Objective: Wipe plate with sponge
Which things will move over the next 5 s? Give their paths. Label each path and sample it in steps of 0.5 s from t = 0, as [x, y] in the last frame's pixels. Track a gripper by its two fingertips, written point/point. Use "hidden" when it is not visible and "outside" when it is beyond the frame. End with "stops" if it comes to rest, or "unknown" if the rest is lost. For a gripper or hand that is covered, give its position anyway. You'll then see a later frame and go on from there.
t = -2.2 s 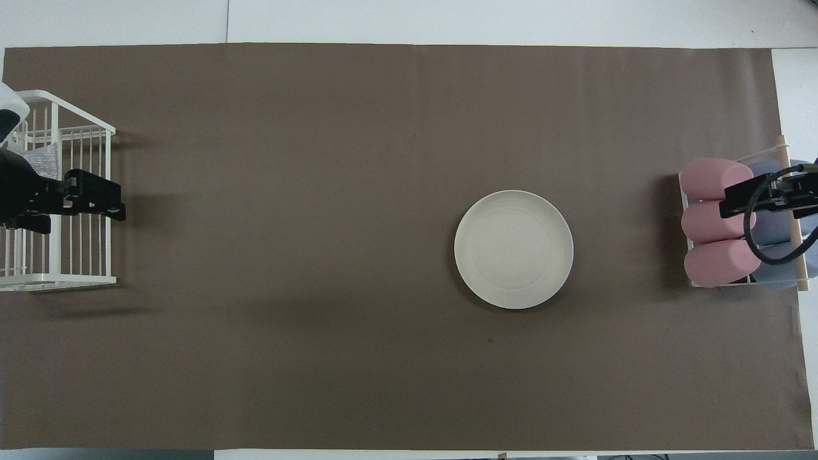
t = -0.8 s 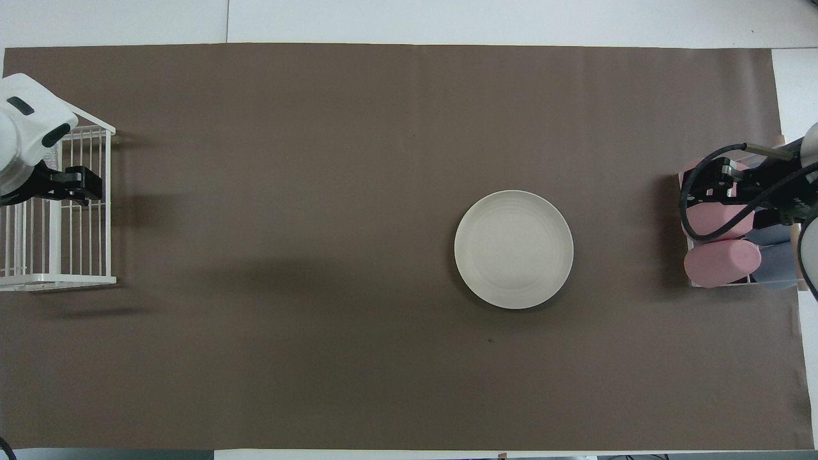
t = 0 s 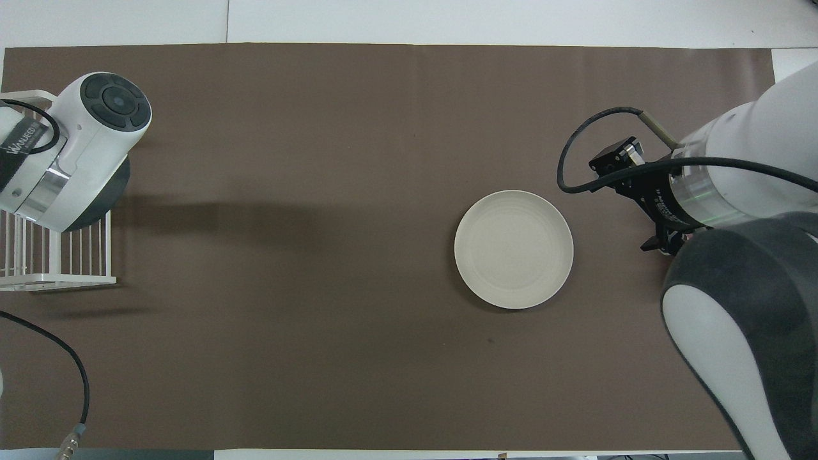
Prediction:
silver mesh sponge: hidden hidden hidden hidden [80, 180] [172, 188] [240, 199] [292, 226] [329, 240] [348, 250] [350, 252]
robot's left gripper: [75, 175]/[5, 167] [64, 171]/[11, 164] [39, 167]/[30, 166] [30, 154]/[26, 154] [82, 164]/[78, 164] [155, 168]/[152, 170] [231, 188]/[230, 190] [281, 213]/[281, 215] [322, 235]/[322, 236] [339, 241]/[339, 242] [342, 242]/[342, 244]
robot's right gripper: [643, 241]/[595, 188] [581, 260]/[549, 196] [560, 262]/[529, 198] [539, 248]/[513, 184] [514, 245]/[491, 183] [518, 239]/[496, 176] [495, 253]/[470, 192] [439, 251]/[419, 191] [409, 262]/[393, 199] [383, 279]/[366, 218] [379, 283]/[364, 226]

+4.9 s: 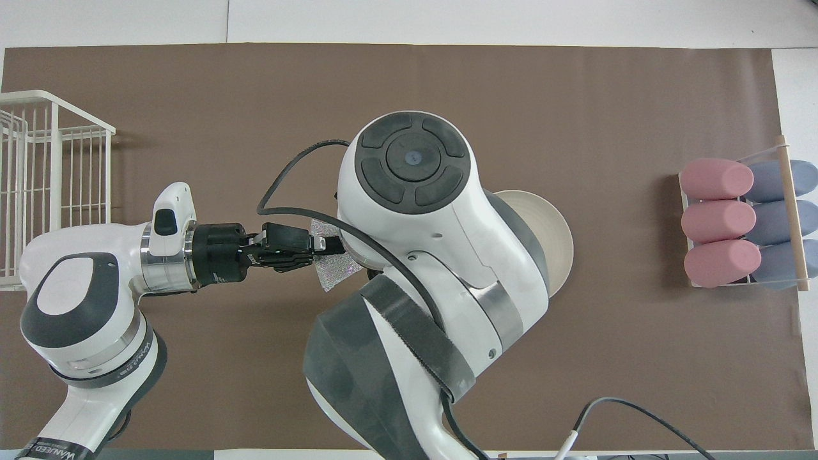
silver mesh sponge: [350, 252] [350, 252] [350, 252] [356, 248] [401, 237] [468, 239] [486, 261] [518, 259] [531, 259] [481, 264] [506, 253]
robot's left gripper: [341, 242]/[341, 243] [342, 243]/[342, 244] [343, 243]/[343, 244] [349, 243]/[349, 251] [330, 238]/[324, 260] [284, 233]/[255, 254] [243, 232]/[203, 248] [236, 233]/[194, 248] stops
robot's right gripper: [380, 285]/[364, 224] [374, 271]/[362, 224] [369, 250]/[367, 241] [373, 247]/[371, 240] [415, 221]/[413, 214] [486, 237]/[484, 232] [495, 256]/[493, 251] [527, 250]/[525, 246] [540, 247]/[537, 243] [486, 258]/[484, 254] [526, 240]/[523, 236]

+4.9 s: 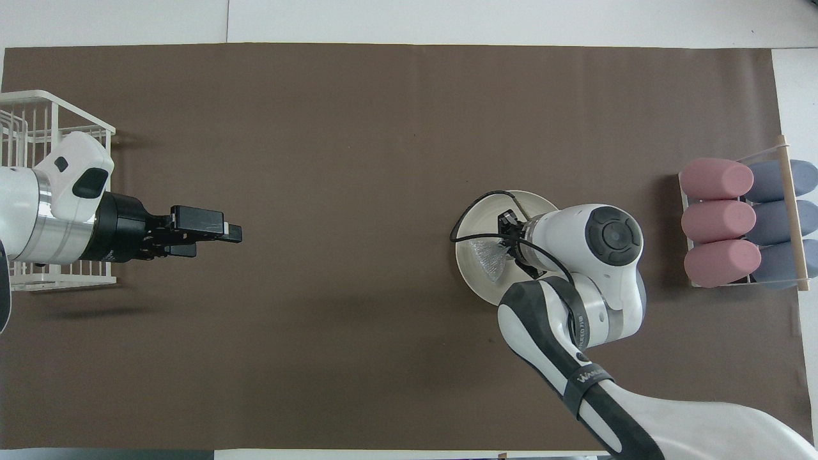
silver mesh sponge: [495, 256] [540, 244] [504, 254] [475, 264] [465, 268] [452, 259] [422, 249] [404, 242] stops
robot's left gripper: [236, 233]/[193, 248] [236, 233]/[193, 248] [236, 233]/[193, 248] [236, 233]/[194, 248] [234, 231]/[191, 246] [243, 226]/[206, 246] [282, 228]/[265, 247] [350, 241]/[336, 255] [368, 237]/[357, 250] [389, 233]/[379, 243] [390, 234]/[389, 234]
robot's right gripper: [506, 248]/[503, 243] [548, 235]/[545, 231] [505, 246]/[502, 242] [481, 256]/[479, 251] [477, 256]/[475, 252] [467, 249]/[465, 244] [457, 231]/[455, 225] [418, 239]/[417, 232] stops

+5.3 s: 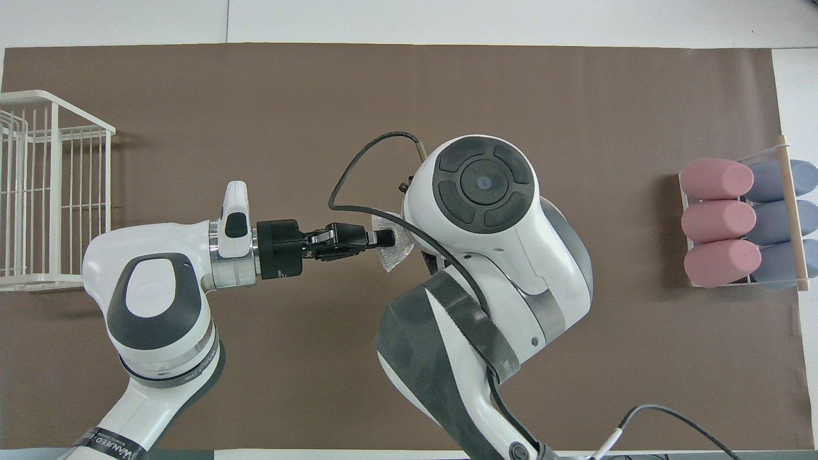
silver mesh sponge: [405, 239] [398, 236] [354, 232] [300, 240] [222, 264] hidden hidden [27, 184] hidden hidden hidden
robot's left gripper: [390, 234]/[389, 234] [387, 231]/[386, 232] [339, 220]/[338, 221] [292, 237]/[290, 238] [219, 255]/[216, 255] [147, 266]/[144, 266] [70, 245]/[67, 245] [42, 188]/[40, 188] [25, 178]/[22, 177] [38, 185]/[36, 184] [58, 186]/[22, 182]
robot's right gripper: [423, 234]/[421, 225] [475, 233]/[453, 181] [604, 243]/[546, 211] [717, 217]/[653, 206] [720, 217]/[656, 211] [719, 205]/[659, 204] [737, 204]/[675, 203] [766, 199]/[701, 196] [774, 203]/[708, 200] [776, 201]/[710, 198] [785, 193]/[715, 193]

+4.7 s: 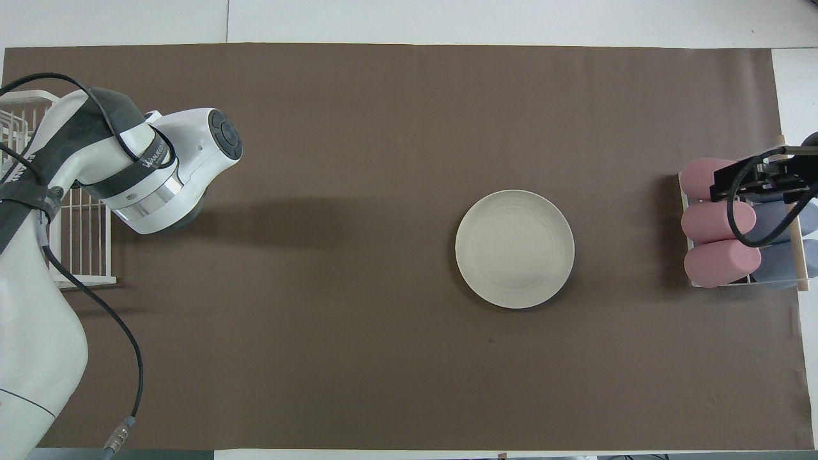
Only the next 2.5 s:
robot's left gripper: [45, 185]/[33, 184] [65, 187]/[22, 183] [106, 185]/[44, 186] [120, 166]/[49, 182] [99, 180]/[24, 203] [119, 218]/[46, 229]

